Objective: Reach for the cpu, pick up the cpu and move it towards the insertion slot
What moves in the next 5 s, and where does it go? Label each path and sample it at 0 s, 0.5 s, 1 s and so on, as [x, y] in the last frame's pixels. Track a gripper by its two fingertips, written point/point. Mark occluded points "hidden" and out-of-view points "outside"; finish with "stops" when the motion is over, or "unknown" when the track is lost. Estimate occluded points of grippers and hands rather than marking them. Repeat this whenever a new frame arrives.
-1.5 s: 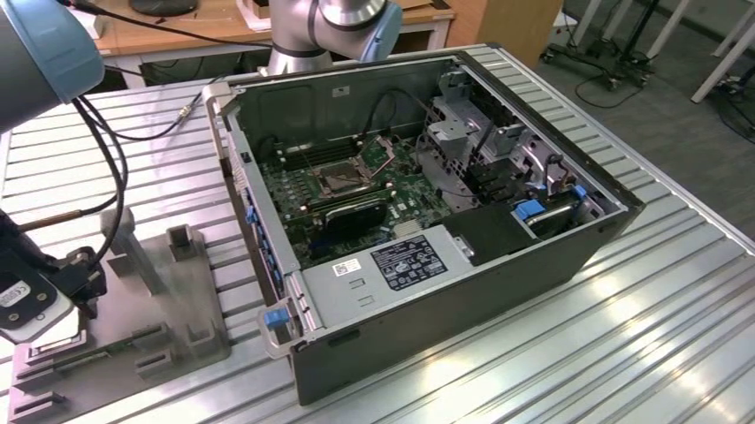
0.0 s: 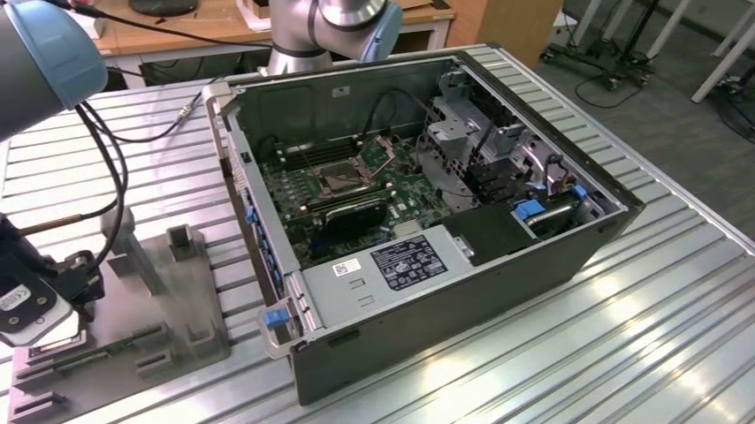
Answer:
black robot gripper: [90, 317]/[12, 338] [90, 318]/[14, 339] [91, 320]/[16, 340] [92, 322]/[18, 342] [92, 323]/[19, 343] [92, 324]/[21, 344] [90, 324]/[22, 344] stops

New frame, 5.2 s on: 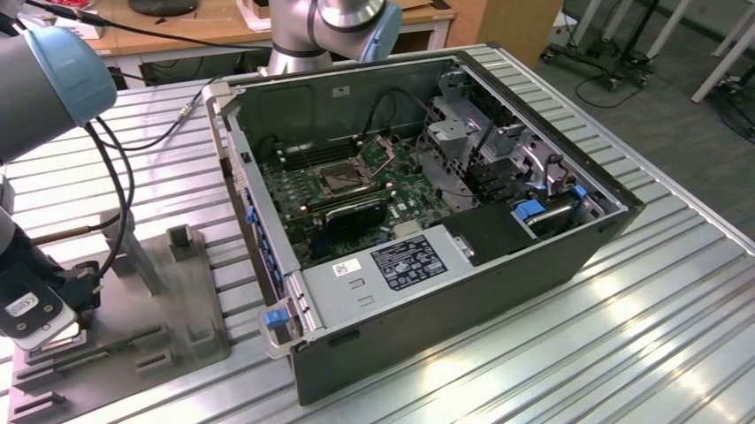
square silver CPU: [55, 333] [53, 328] [52, 326] [52, 326] [50, 324] [49, 323] [47, 321] [46, 319] stops
black robot gripper: [84, 326]/[27, 342] [81, 322]/[25, 337] [80, 320]/[24, 336] [80, 320]/[24, 336] [79, 319]/[22, 334] [77, 317]/[21, 332] [76, 315]/[19, 330] [74, 313]/[18, 328] stops

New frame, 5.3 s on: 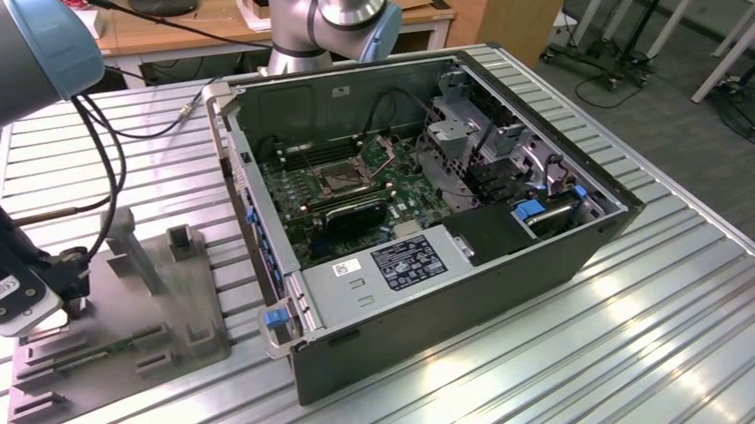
square silver CPU: [43, 314] [42, 313] [41, 312] [40, 310] [38, 309] [36, 307] [34, 305] [33, 304] [31, 302] stops
black robot gripper: [71, 310]/[14, 324] [70, 309]/[13, 323] [69, 307]/[12, 321] [68, 306]/[11, 320] [66, 304]/[10, 318] [64, 302]/[8, 316] [63, 301]/[6, 315] [62, 299]/[4, 313] [61, 297]/[3, 312] stops

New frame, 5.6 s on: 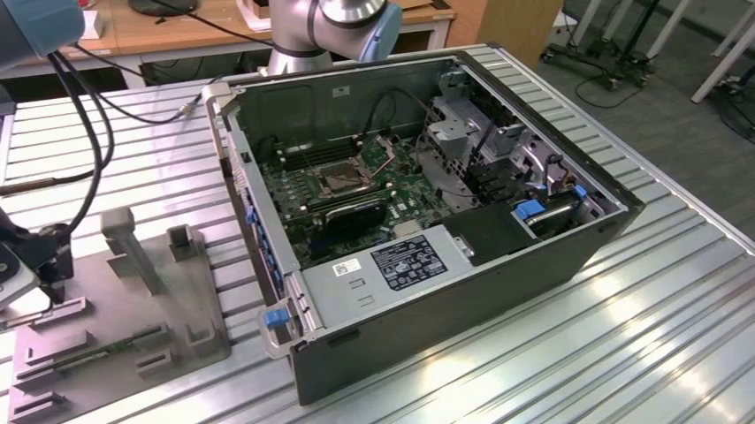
square silver CPU: [26, 297] [24, 294] [22, 292] [19, 289] [17, 287] [14, 284] [11, 281] [8, 279] [6, 277] [4, 275] [2, 272]
black robot gripper: [54, 292]/[0, 306] [52, 290]/[0, 304] [50, 288]/[0, 302] [48, 285]/[0, 300] [45, 283]/[0, 297] [42, 281]/[0, 295] [40, 279]/[0, 293] [38, 277]/[0, 291] [35, 275]/[0, 289] [32, 272]/[0, 286] [30, 270]/[0, 284]

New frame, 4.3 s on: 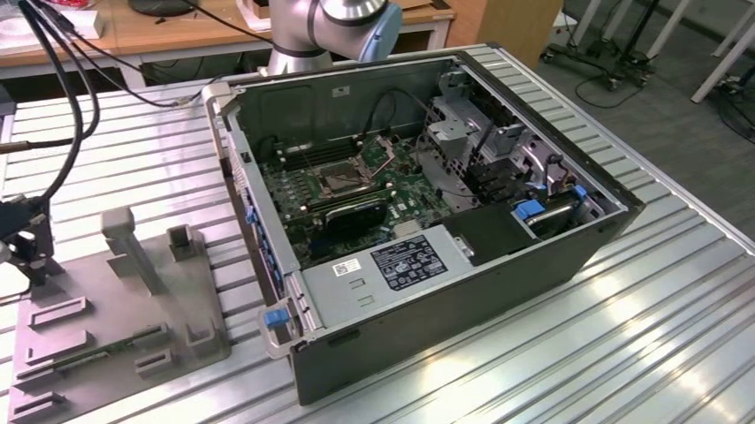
square silver CPU: [5, 276] [3, 273] [1, 271] [0, 268] [0, 265] [0, 262] [0, 259] hidden hidden hidden hidden
black robot gripper: [33, 273]/[0, 287] [31, 271]/[0, 285] [28, 268]/[0, 282] [25, 266]/[0, 280] [22, 264]/[0, 278] [19, 261]/[0, 275] [17, 259]/[0, 273] [13, 256]/[0, 270] [9, 254]/[0, 268] [6, 251]/[0, 265] [3, 248]/[0, 262]

